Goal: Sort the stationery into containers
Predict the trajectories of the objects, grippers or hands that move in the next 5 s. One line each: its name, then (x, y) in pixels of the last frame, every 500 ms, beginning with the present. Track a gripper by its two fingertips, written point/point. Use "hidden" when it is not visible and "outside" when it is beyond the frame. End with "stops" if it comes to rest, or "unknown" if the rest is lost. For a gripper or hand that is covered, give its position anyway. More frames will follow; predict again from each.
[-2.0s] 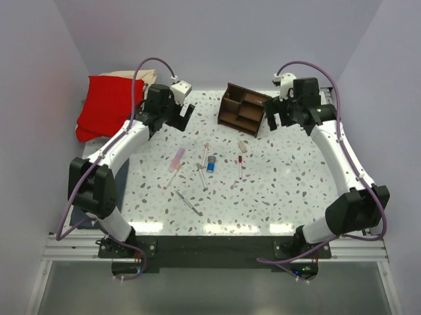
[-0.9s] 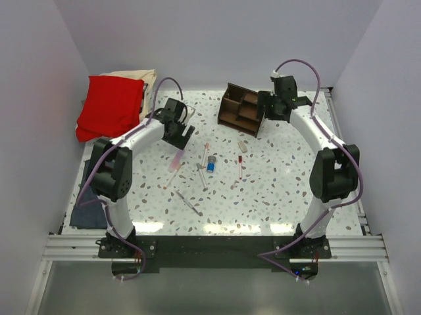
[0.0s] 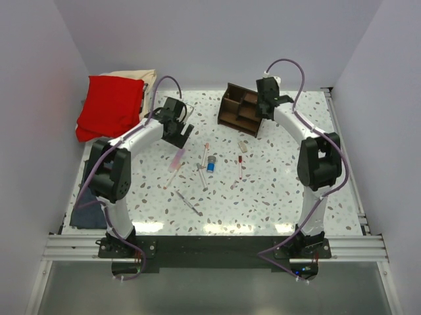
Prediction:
brown wooden desk organizer: (243, 110) (239, 116) (235, 122) stops
pink-purple highlighter: (177, 159) (177, 159) (177, 159) (177, 159) (177, 159) (177, 161) (190, 132) (215, 102) (224, 96) (225, 105) (226, 116)
robot's left gripper: (162, 136)/(180, 145) (161, 135)/(179, 144) (161, 138)/(178, 147) (169, 143)/(181, 150) (175, 150)/(185, 156) (184, 154)/(185, 154) (196, 121)/(199, 123) (218, 93)/(220, 96) (226, 86)/(228, 89) (226, 91)/(229, 95) (209, 80)/(218, 88)
robot's right gripper: (262, 114)/(267, 115) (262, 117)/(263, 117) (253, 121)/(259, 120) (252, 120)/(267, 118) (257, 116)/(273, 114) (258, 113)/(272, 112) (261, 113)/(275, 112) (267, 113)/(283, 112) (268, 118)/(284, 116) stops

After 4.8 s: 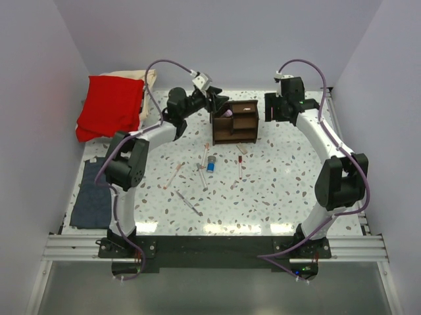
white marker with peach cap: (174, 176) (174, 176) (174, 176) (174, 176) (175, 169) (189, 145) (217, 102) (227, 97) (225, 106) (224, 111) (224, 111)
robot's left gripper: (222, 90)/(228, 96) (188, 103)/(197, 110) (169, 162)/(177, 167) (169, 169)/(176, 174) (175, 168)/(175, 168) (197, 122)/(197, 122) (220, 97)/(220, 97) (229, 92)/(229, 92) (226, 91)/(230, 95) (201, 100)/(207, 106) (191, 153)/(200, 156)
robot's right gripper: (268, 117)/(284, 116) (267, 120)/(282, 119) (264, 121)/(279, 120) (263, 122)/(279, 121) (264, 124)/(279, 123) (264, 125)/(280, 124) (266, 125)/(282, 123) (267, 127)/(282, 125) (266, 125)/(281, 124) (265, 126)/(281, 125) (261, 129)/(276, 127)

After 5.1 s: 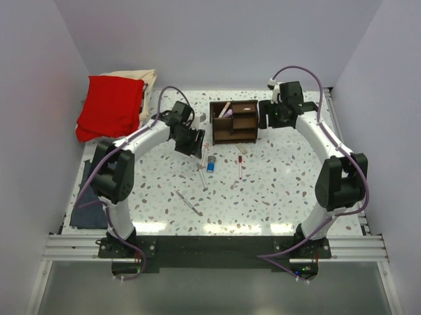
white marker with grey cap: (202, 177) (202, 177) (201, 177) (200, 178) (194, 178) (193, 150) (215, 100) (228, 98) (228, 102) (224, 109) (224, 111)
blue and grey glue stick: (211, 164) (211, 164) (211, 164) (211, 164) (212, 164) (214, 165) (217, 165) (220, 165) (222, 166) stops
robot's left gripper: (191, 155)/(201, 157) (196, 170)/(206, 173) (195, 170)/(202, 172) (195, 170)/(202, 173) (195, 171)/(197, 172) (194, 155)/(196, 156) (217, 88)/(219, 90) (230, 91)/(231, 93) (230, 93)/(232, 94) (222, 98)/(228, 104) (194, 110)/(205, 116)
robot's right gripper: (260, 126)/(275, 124) (259, 130)/(274, 128) (259, 131)/(275, 128) (261, 128)/(277, 126) (262, 128)/(277, 125) (263, 119)/(279, 116) (265, 115)/(282, 112) (268, 115)/(285, 112) (268, 119)/(285, 115) (268, 119)/(285, 116) (265, 115)/(281, 112)

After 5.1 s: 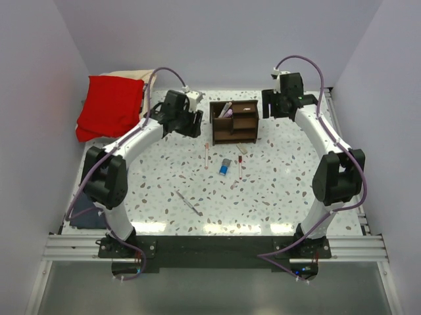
white marker with orange cap: (207, 156) (207, 156) (206, 156) (204, 158) (204, 145) (216, 100) (225, 93) (226, 99) (226, 107) stops
blue and grey glue stick: (225, 167) (228, 168) (232, 169) stops
robot's left gripper: (189, 129)/(200, 133) (197, 150)/(209, 153) (200, 148)/(210, 151) (202, 154)/(205, 155) (202, 151)/(202, 151) (223, 99)/(224, 99) (227, 86)/(227, 86) (225, 89)/(228, 93) (207, 95)/(214, 103) (189, 138)/(192, 150) (176, 130)/(184, 138)
robot's right gripper: (265, 114)/(282, 113) (265, 111)/(282, 111) (269, 113)/(285, 115) (270, 114)/(286, 116) (271, 112)/(286, 113) (270, 113)/(285, 114) (269, 113)/(285, 113) (267, 112)/(282, 112) (265, 113)/(281, 113) (258, 123)/(272, 122) (243, 140)/(255, 139)

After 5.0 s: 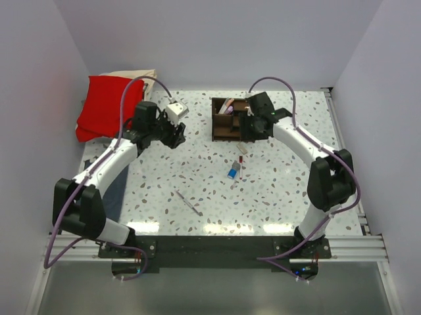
white marker with red cap: (241, 167) (241, 167) (241, 167) (241, 167) (241, 167) (241, 167) (239, 148) (236, 112) (230, 103) (224, 104) (222, 109)
blue and grey glue stick: (234, 170) (234, 170) (234, 170) (234, 170) (234, 170) (234, 170) (229, 170) (219, 169) (214, 169) (210, 169) (209, 169)
robot's left gripper: (177, 132)/(185, 139) (173, 127)/(181, 135) (172, 130)/(181, 138) (172, 131)/(181, 139) (173, 131)/(182, 138) (174, 131)/(183, 138) (174, 132)/(183, 139) (175, 130)/(184, 138) (177, 141)/(184, 148) (176, 139)/(184, 146) (177, 136)/(185, 143)
robot's right gripper: (242, 139)/(255, 138) (246, 154)/(257, 154) (234, 156)/(244, 156) (236, 161)/(245, 162) (238, 161)/(245, 161) (236, 157)/(243, 157) (241, 157)/(241, 157) (233, 103)/(234, 103) (219, 89)/(220, 89) (219, 78)/(220, 78) (215, 87)/(222, 85)

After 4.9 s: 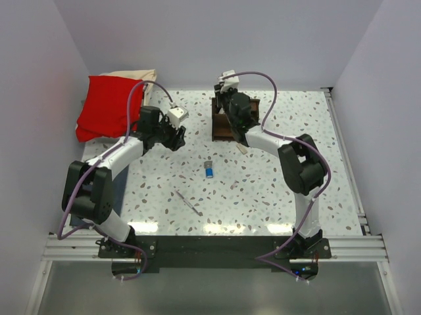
blue and grey glue stick: (209, 169) (209, 169) (209, 169) (209, 169) hidden hidden hidden hidden hidden (233, 95) (238, 99)
robot's left gripper: (177, 136)/(185, 143) (176, 136)/(184, 142) (166, 130)/(180, 144) (148, 138)/(165, 148) (146, 144)/(163, 151) (143, 148)/(161, 154) (143, 148)/(160, 154) (144, 149)/(161, 155) (151, 141)/(166, 146) (158, 130)/(171, 136) (161, 123)/(173, 130)
robot's right gripper: (216, 87)/(222, 85) (219, 87)/(228, 84) (218, 125)/(227, 107) (217, 165)/(205, 151) (215, 175)/(205, 168) (215, 174)/(206, 169) (212, 175)/(204, 171) (211, 174)/(205, 172) (195, 141)/(192, 135) (230, 97)/(235, 93) (238, 99)/(245, 96)

